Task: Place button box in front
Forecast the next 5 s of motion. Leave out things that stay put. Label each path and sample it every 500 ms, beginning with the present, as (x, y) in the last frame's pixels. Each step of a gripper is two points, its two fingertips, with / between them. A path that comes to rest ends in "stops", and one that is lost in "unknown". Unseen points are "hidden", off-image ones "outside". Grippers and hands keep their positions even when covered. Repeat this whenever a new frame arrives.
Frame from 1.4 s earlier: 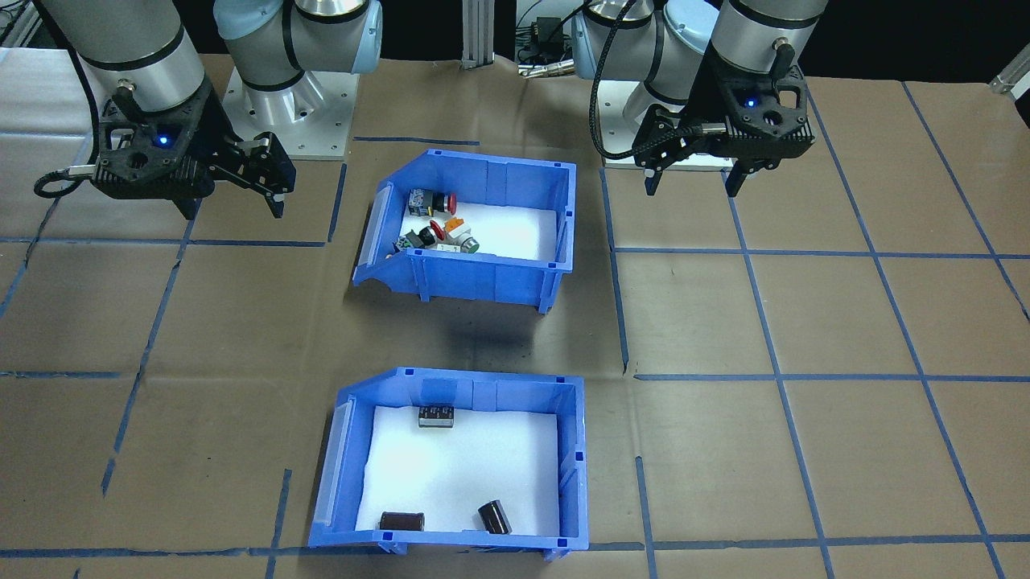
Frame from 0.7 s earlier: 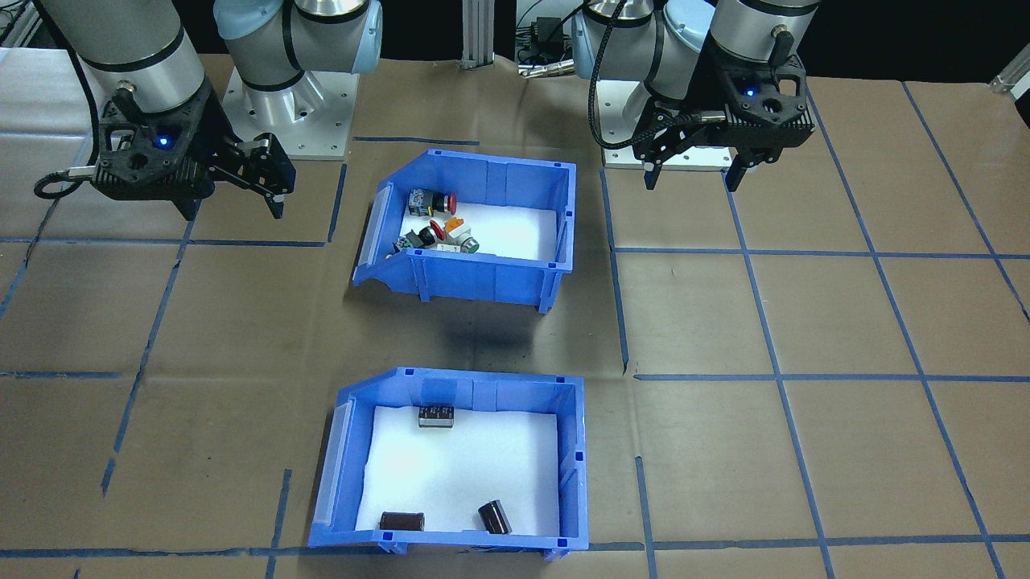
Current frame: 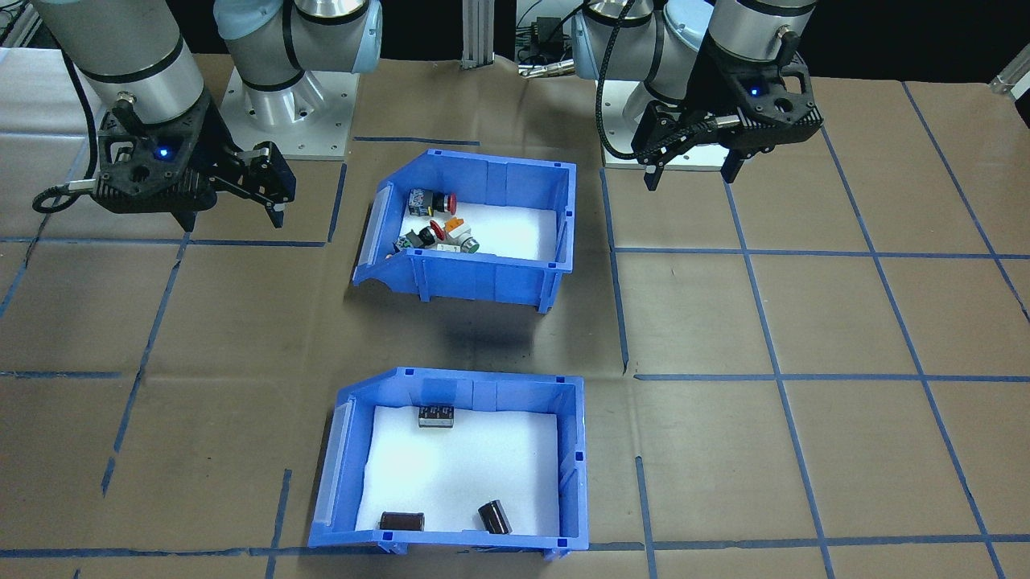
blue bin with push buttons: (470, 230) (470, 230) (470, 230) (470, 230) (470, 230) (470, 230) (470, 230) (493, 237) (529, 248) (556, 296) (577, 366)
blue bin with black capacitors: (455, 460) (455, 460) (455, 460) (455, 460) (455, 460) (455, 460) (455, 460) (427, 473) (382, 493) (279, 489) (141, 470)
left gripper: (188, 230)/(278, 227) (268, 281)/(331, 265) (348, 331)/(384, 304) (423, 380)/(436, 341) (468, 414)/(474, 367) (494, 432)/(496, 384) (491, 427)/(492, 387) (461, 431)/(463, 402) (417, 442)/(420, 423) (295, 435)/(300, 421) (127, 418)/(135, 405)
right gripper: (652, 190)/(727, 183) (621, 181)/(676, 168) (589, 172)/(625, 152) (558, 165)/(575, 139) (524, 170)/(534, 145) (502, 175)/(507, 151) (499, 179)/(502, 160) (517, 188)/(520, 172) (548, 200)/(550, 187) (580, 245)/(581, 234) (612, 310)/(613, 299)

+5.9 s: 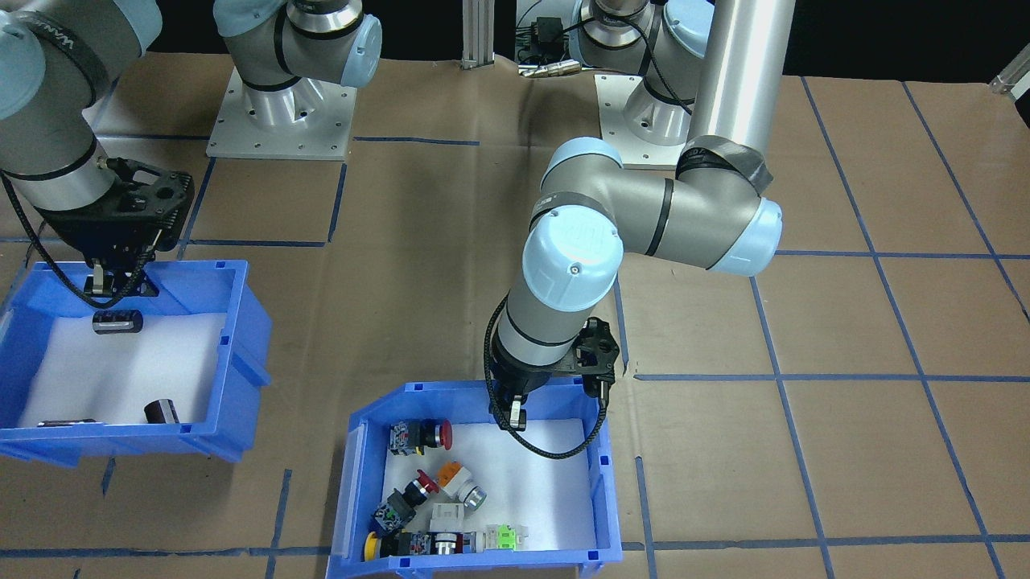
blue bin with push buttons: (480, 478) (458, 468) (449, 463) stops
blue bin with black capacitors: (124, 362) (138, 338) (151, 317) (169, 298) (190, 280) (212, 262) (275, 253) (349, 245) (381, 246) (400, 250) (420, 254)
left gripper: (106, 298)/(113, 288) (122, 275)/(127, 266) (136, 254)/(141, 244) (158, 235)/(163, 225) (183, 216)/(188, 207) (209, 197)/(214, 189) (281, 192)/(284, 183) (365, 190)/(366, 181) (397, 193)/(397, 183) (416, 198)/(416, 187) (434, 202)/(434, 191)
right gripper: (510, 428)/(512, 415) (489, 420)/(491, 407) (478, 417)/(480, 401) (501, 379)/(515, 358) (536, 325)/(565, 300) (571, 271)/(616, 241) (619, 218)/(679, 203) (671, 164)/(744, 170) (675, 165)/(752, 174) (665, 180)/(745, 188) (656, 195)/(738, 203)

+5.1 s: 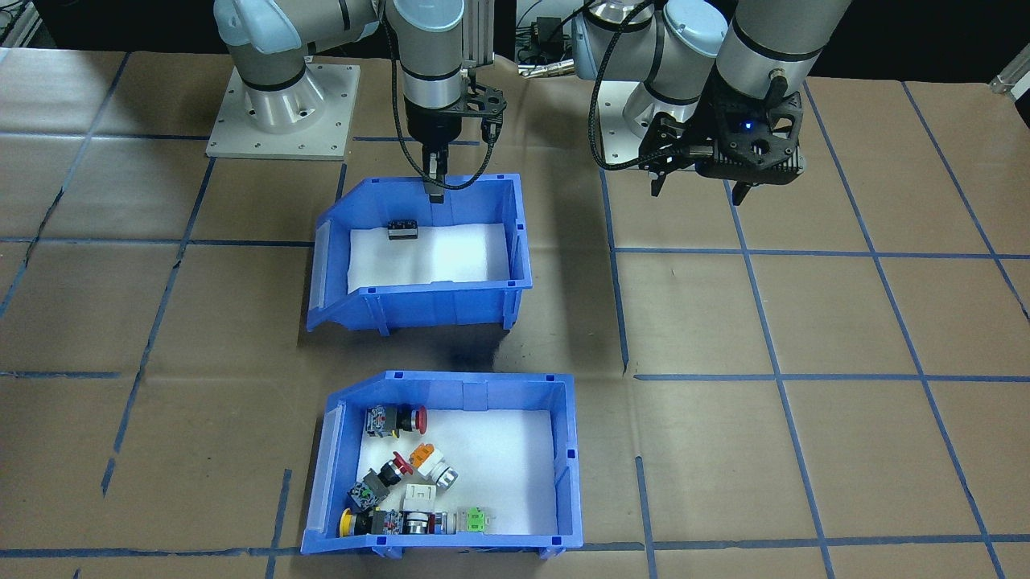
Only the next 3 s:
left gripper: (436, 203)/(436, 191) (414, 208)/(422, 180) (324, 220)/(368, 183) (236, 222)/(312, 192) (196, 213)/(285, 201) stops

